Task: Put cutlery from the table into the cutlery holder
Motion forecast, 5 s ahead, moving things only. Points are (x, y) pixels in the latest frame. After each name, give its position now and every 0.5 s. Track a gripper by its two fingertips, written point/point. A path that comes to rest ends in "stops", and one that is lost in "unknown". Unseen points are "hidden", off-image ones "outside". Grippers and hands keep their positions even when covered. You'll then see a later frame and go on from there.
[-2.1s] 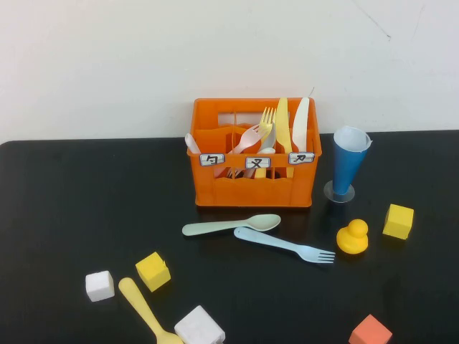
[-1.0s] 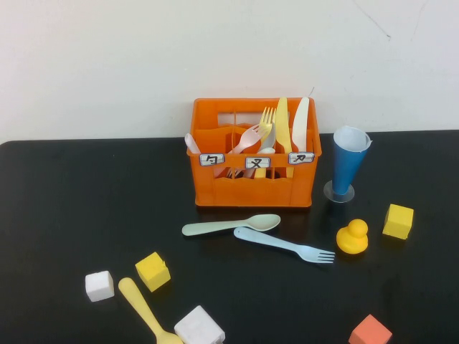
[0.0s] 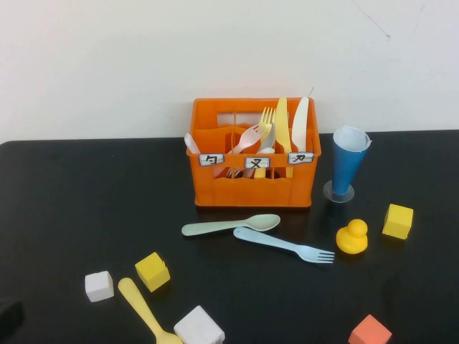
yellow plastic spoon: (151, 317) (151, 317) (151, 317) (151, 318) (148, 320) (159, 317) (183, 284) (174, 261) stops
white cube: (100, 286) (100, 286) (100, 286) (99, 286) (92, 289) stops
white charger plug: (200, 332) (200, 332) (200, 332) (200, 332) (200, 332) (219, 321) (232, 309) stops
robot's left gripper: (21, 303)/(21, 303) (75, 307)/(81, 319) (144, 295)/(137, 321) (159, 320)/(152, 336) (163, 331)/outside (167, 332)/(165, 339) (190, 242)/(191, 244) (171, 164)/(171, 164) (157, 228)/(179, 231) (174, 249)/(195, 254) (175, 261)/(196, 264)

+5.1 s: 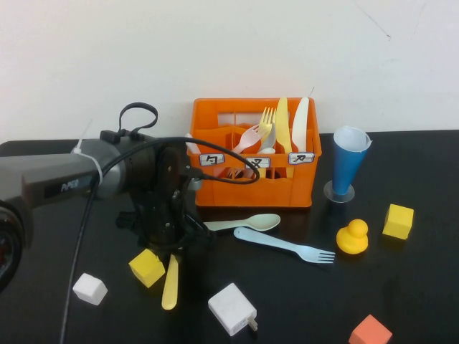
yellow plastic spoon: (174, 261) (166, 263) (163, 265) (162, 267) (163, 270) (167, 257) (179, 185) (191, 112) (204, 87) (206, 121) (205, 145)
pale green plastic spoon: (234, 225) (234, 225) (235, 225) (235, 225) (239, 224) (246, 222) stops
yellow cube: (147, 267) (141, 268) (139, 268) (139, 268) (137, 270) (135, 274) stops
robot's left gripper: (177, 262)/(192, 264) (178, 262)/(183, 263) (160, 188)/(160, 188) (155, 232)/(178, 234) (166, 267)/(188, 274) (173, 273)/(179, 275) (167, 205)/(174, 207) (174, 75)/(182, 76) (207, 92)/(214, 93) (205, 116)/(223, 119) (188, 77)/(200, 79)

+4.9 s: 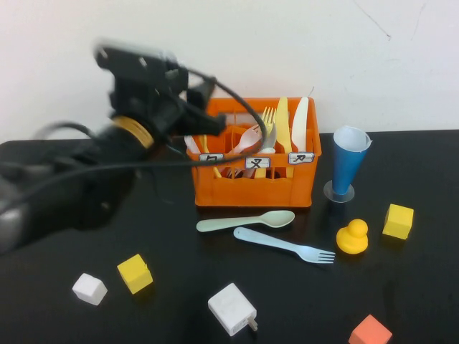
pale green plastic spoon: (247, 221) (247, 221) (247, 221) (247, 221) (247, 221) (247, 221) (247, 221) (247, 221) (247, 212) stops
light blue plastic fork: (284, 245) (284, 245) (284, 245) (284, 245) (284, 245) (284, 245) (284, 245) (284, 245) (295, 229) (300, 221) (300, 221)
yellow rubber duck: (353, 238) (353, 238) (353, 238) (353, 238) (353, 238) (353, 238) (353, 238) (353, 238) (358, 235) (366, 230) (366, 230)
robot's left gripper: (195, 79)/(216, 82) (198, 180)/(198, 180) outside (231, 334)/(231, 334) (250, 313)/(251, 317) (240, 274)/(256, 296) (247, 241)/(261, 261) (256, 218)/(268, 238) (258, 217)/(270, 234) (246, 249)/(246, 249) (252, 258)/(252, 258)

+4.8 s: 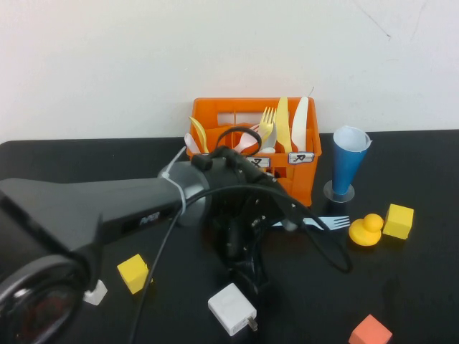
robot's left gripper: (245, 269)/(245, 269) (247, 243)/(247, 243) (190, 229)/(190, 229) (53, 311)/(53, 311) outside outside stops

